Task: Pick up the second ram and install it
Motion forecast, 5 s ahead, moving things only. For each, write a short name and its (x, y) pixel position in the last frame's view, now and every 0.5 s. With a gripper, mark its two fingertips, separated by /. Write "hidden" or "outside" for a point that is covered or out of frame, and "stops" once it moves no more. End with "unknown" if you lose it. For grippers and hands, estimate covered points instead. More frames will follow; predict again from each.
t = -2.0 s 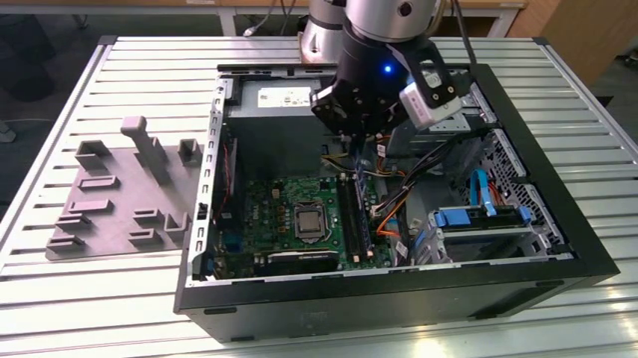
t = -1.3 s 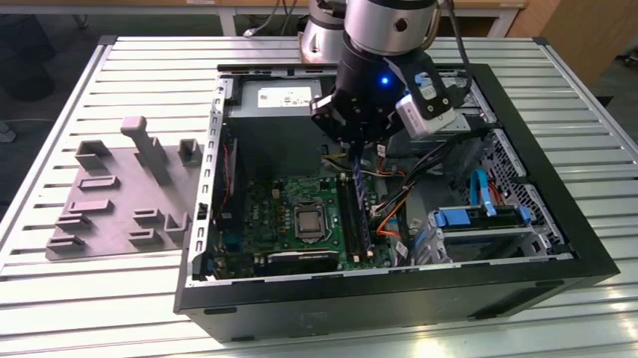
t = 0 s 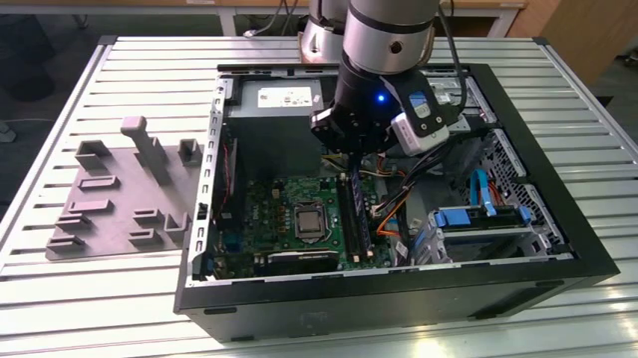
RAM stick: (357, 187) (357, 188) (357, 190) (356, 193) (356, 194) (355, 196) (355, 198) (355, 199) stops
gripper: (352, 171)/(350, 171) (353, 172)/(350, 172) (352, 175)/(349, 175) (351, 179)/(349, 179) (351, 183)/(348, 183) (350, 186)/(347, 186) (350, 187)/(347, 187) (350, 189)/(348, 189) (351, 192)/(348, 192) stops

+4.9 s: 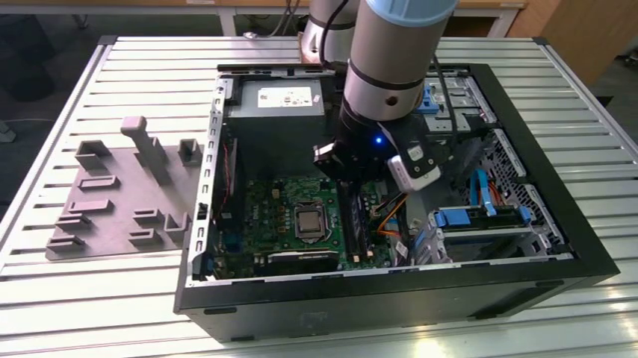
gripper: (352, 196)/(349, 196) (352, 197)/(349, 197) (352, 197)/(349, 197) (352, 199)/(349, 199) (351, 202)/(349, 202) (350, 203)/(348, 203) stops

